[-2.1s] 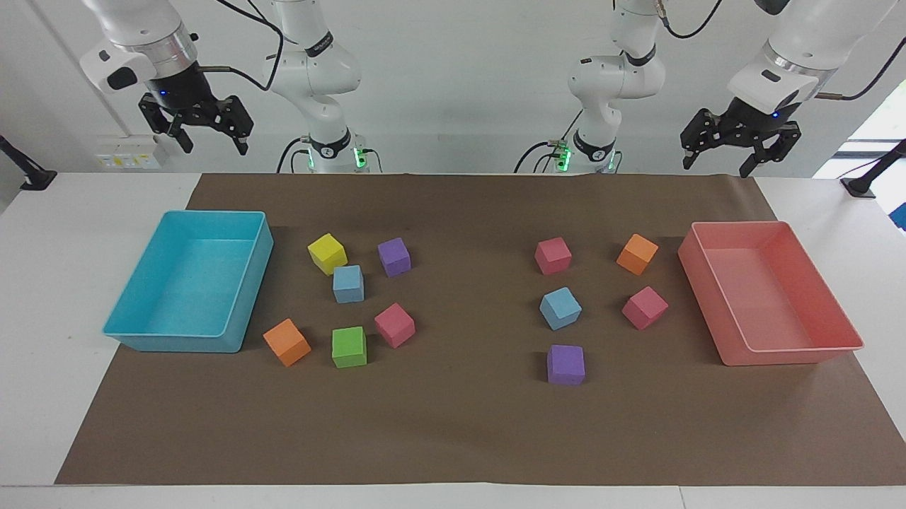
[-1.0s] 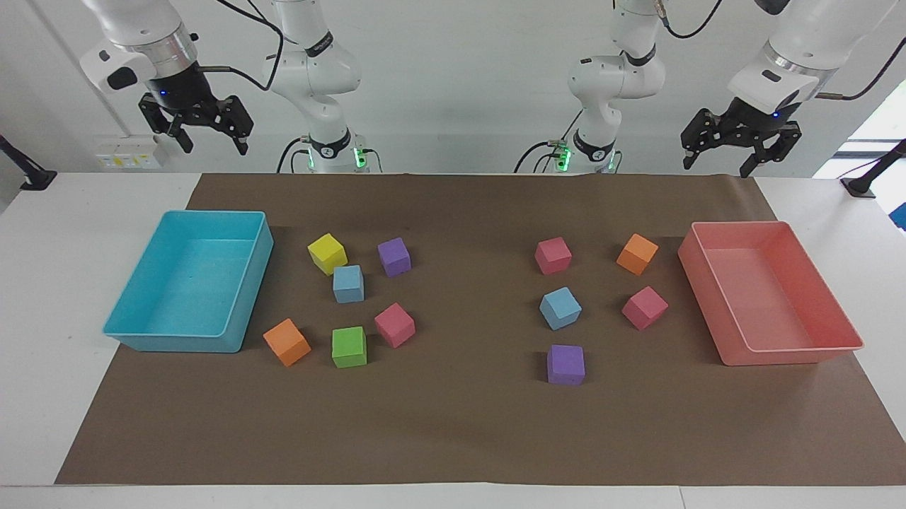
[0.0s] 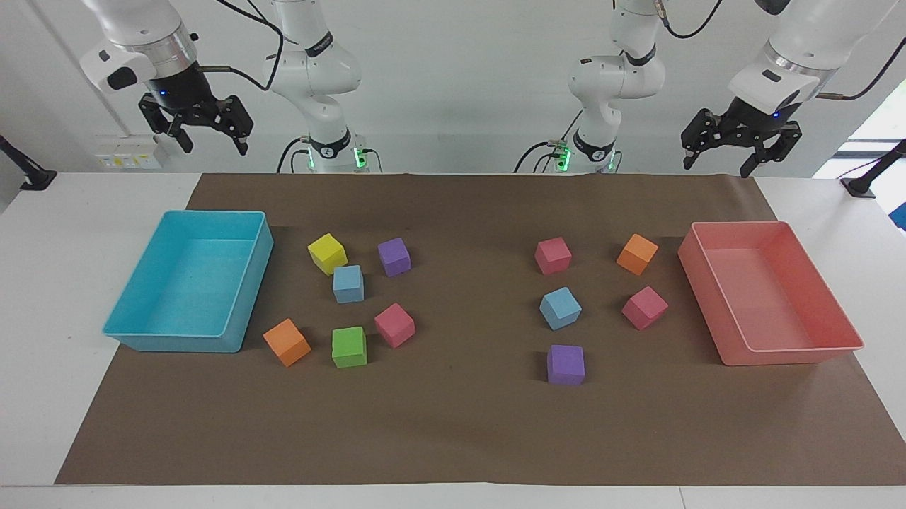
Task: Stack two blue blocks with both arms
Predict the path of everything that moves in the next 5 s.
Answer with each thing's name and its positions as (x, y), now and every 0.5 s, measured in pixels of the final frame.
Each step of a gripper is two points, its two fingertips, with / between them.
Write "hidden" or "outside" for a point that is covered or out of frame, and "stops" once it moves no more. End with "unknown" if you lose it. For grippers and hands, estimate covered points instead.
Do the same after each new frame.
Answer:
robot's right gripper: (190, 149)/(241, 151) (190, 149)/(241, 151) (190, 149)/(241, 151) (190, 149)/(241, 151) (190, 149)/(241, 151) (190, 149)/(241, 151) (190, 149)/(241, 151) (190, 149)/(241, 151) (190, 149)/(241, 151) (194, 149)/(245, 151) (266, 190)/(315, 190)

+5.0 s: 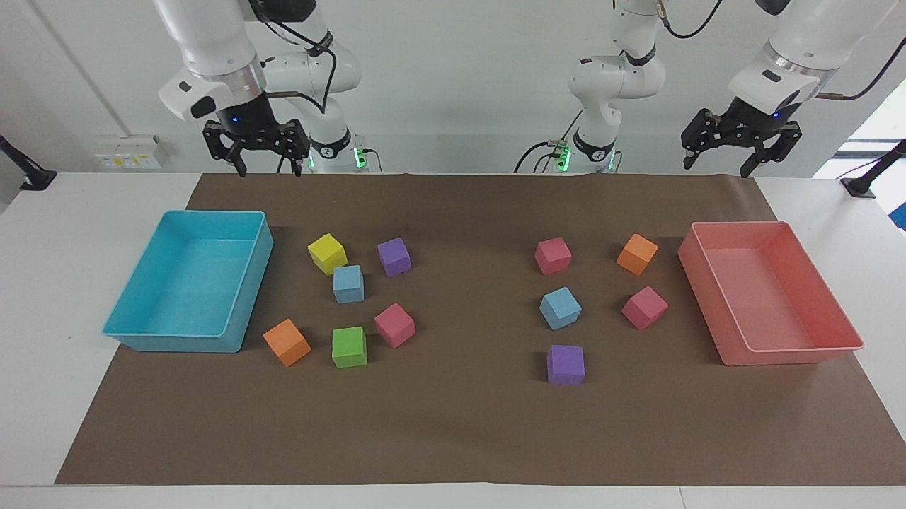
blue block: (348, 284) (348, 284) (348, 284) (348, 284) (348, 284) (348, 284) (344, 286) (343, 286) (347, 281) (377, 271) (415, 271)
robot's right gripper: (266, 190)/(315, 190) (299, 240)/(342, 240) (311, 263)/(350, 263) (322, 279)/(360, 280) (329, 281)/(366, 281) (326, 281)/(363, 282) (333, 284)/(356, 284) (332, 284)/(355, 285) (335, 275)/(359, 274) (368, 269)/(393, 268) (418, 271)/(442, 272)

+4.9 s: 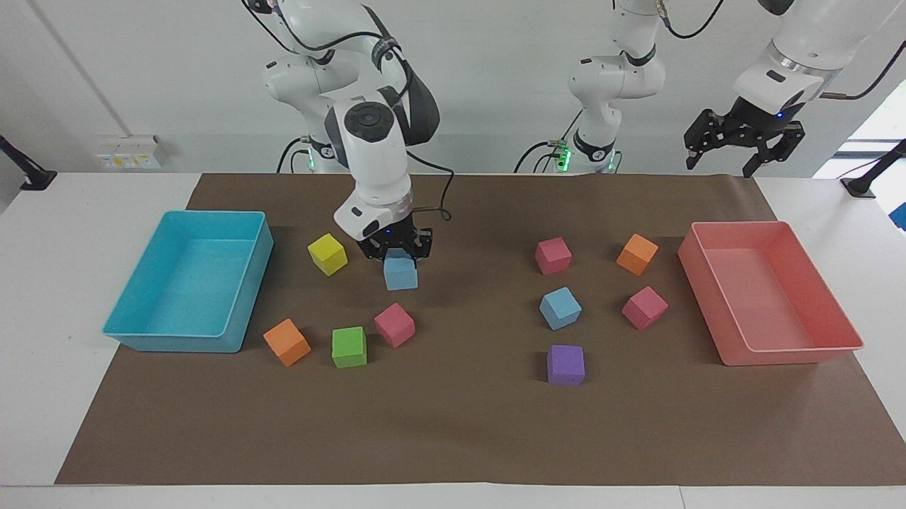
blue block: (401, 269) (452, 277) (475, 286) stops
robot's left gripper: (692, 167)/(745, 174) (692, 167)/(745, 174) (692, 167)/(745, 174) (692, 167)/(745, 174) (692, 167)/(745, 174) (692, 167)/(745, 174) (692, 167)/(745, 174) (691, 167)/(743, 174) (696, 168)/(749, 173) (671, 199)/(721, 201) (625, 249)/(670, 246)
robot's right gripper: (402, 268)/(426, 269) (446, 278)/(469, 279) (460, 286)/(483, 286) (457, 287)/(479, 288) (456, 287)/(478, 288) (457, 285)/(479, 286) (453, 284)/(481, 285) (450, 280)/(488, 281) (437, 270)/(478, 271) (410, 273)/(451, 269) (393, 282)/(430, 271)

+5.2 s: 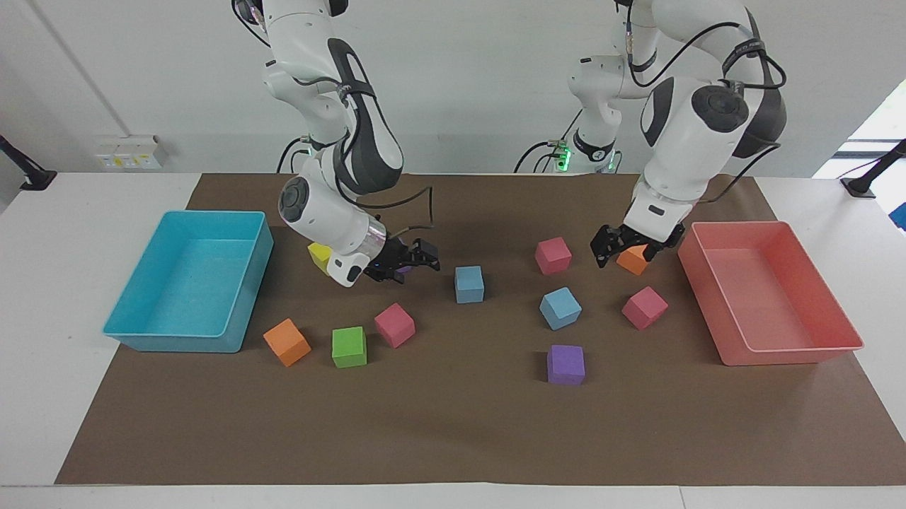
blue block: (561, 308) (561, 308) (561, 308) (561, 308) (561, 308) (561, 308) (560, 308) (541, 297) (514, 282) (491, 275) (477, 272)
robot's left gripper: (603, 265)/(646, 259) (562, 301)/(599, 292) (555, 308)/(591, 297) (548, 314)/(582, 303) (546, 316)/(580, 306) (545, 317)/(578, 309) (547, 318)/(569, 313) (534, 308)/(558, 305) (496, 284)/(521, 285) (468, 279)/(493, 281) (457, 273)/(482, 275)
robot's right gripper: (401, 281)/(434, 269) (419, 283)/(434, 278) (431, 284)/(431, 284) stops

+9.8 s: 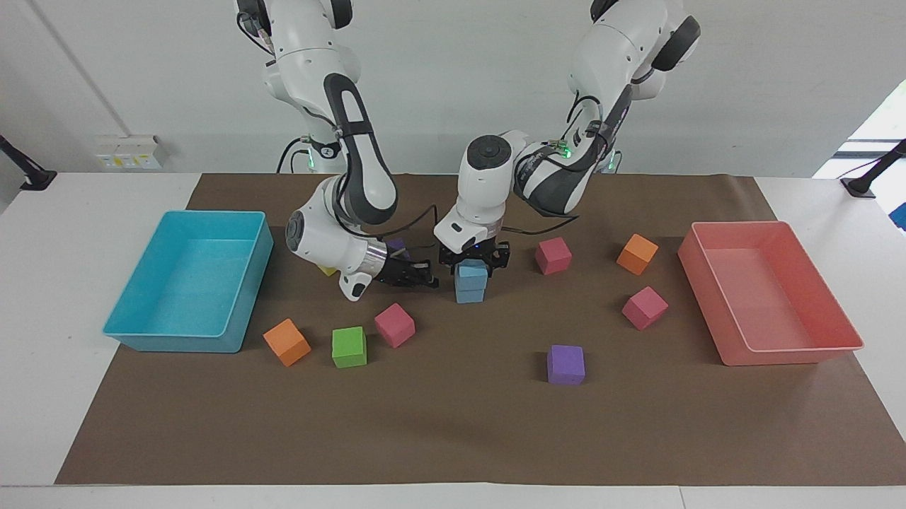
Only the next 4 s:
robot's left gripper: (451, 273)/(489, 275) (450, 272)/(489, 275) (447, 258)/(487, 259) (504, 250)/(547, 249) (587, 251)/(632, 252) (666, 215)/(715, 220) (697, 167)/(750, 171) (697, 159)/(749, 163) (706, 156)/(757, 159)
robot's right gripper: (435, 286)/(435, 286) (435, 286)/(435, 286) (435, 286)/(435, 286) (434, 286)/(434, 286) (429, 284)/(430, 284) (386, 276)/(386, 276) (327, 272)/(349, 267) (274, 245)/(321, 238) (225, 203)/(275, 199)

